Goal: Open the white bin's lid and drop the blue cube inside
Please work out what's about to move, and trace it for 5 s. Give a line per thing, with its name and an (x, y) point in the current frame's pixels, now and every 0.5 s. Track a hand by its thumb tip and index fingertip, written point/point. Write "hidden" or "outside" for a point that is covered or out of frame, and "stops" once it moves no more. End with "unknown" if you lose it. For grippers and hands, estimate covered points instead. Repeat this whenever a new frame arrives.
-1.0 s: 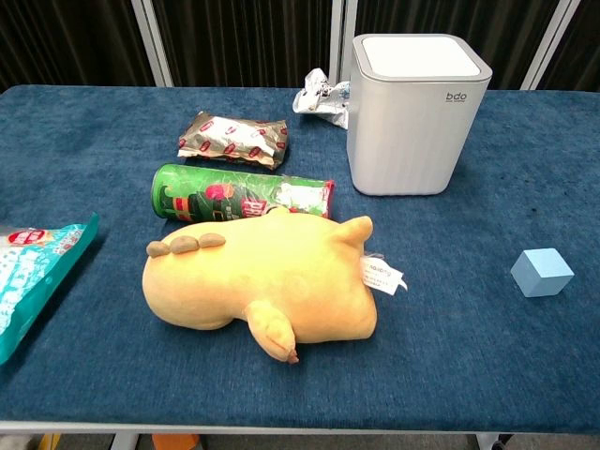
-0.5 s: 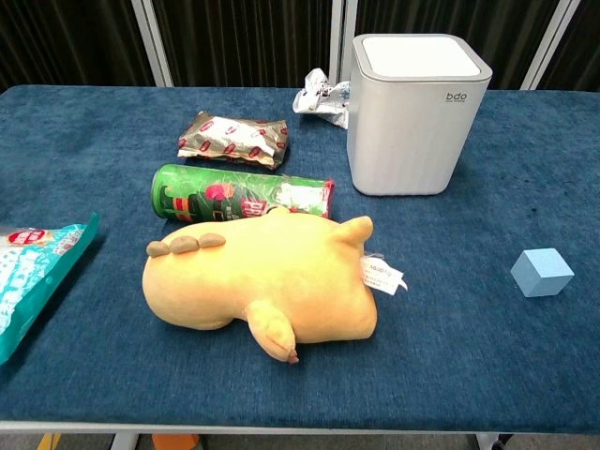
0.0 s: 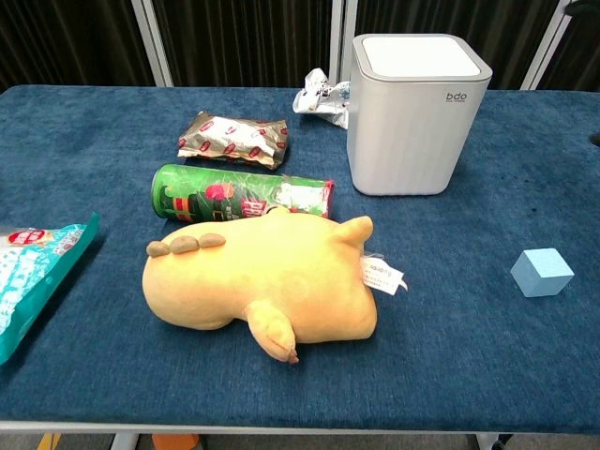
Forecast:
white bin lid: (420, 56) (420, 56) (420, 58) (422, 34) (411, 25) stops
blue cube: (542, 273) (542, 273) (542, 273) (542, 273) (542, 273) (542, 273) (542, 273) (545, 258) (547, 101) hidden hidden
five-fingered robot hand: (591, 139)/(566, 10) (448, 132)/(417, 46) (445, 138)/(418, 69) (486, 123)/(461, 21) (595, 186)/(596, 95) (598, 288)/(574, 217) (568, 294)/(532, 235) (555, 274)/(526, 229) (556, 117)/(532, 90) (499, 26)/(476, 0) outside

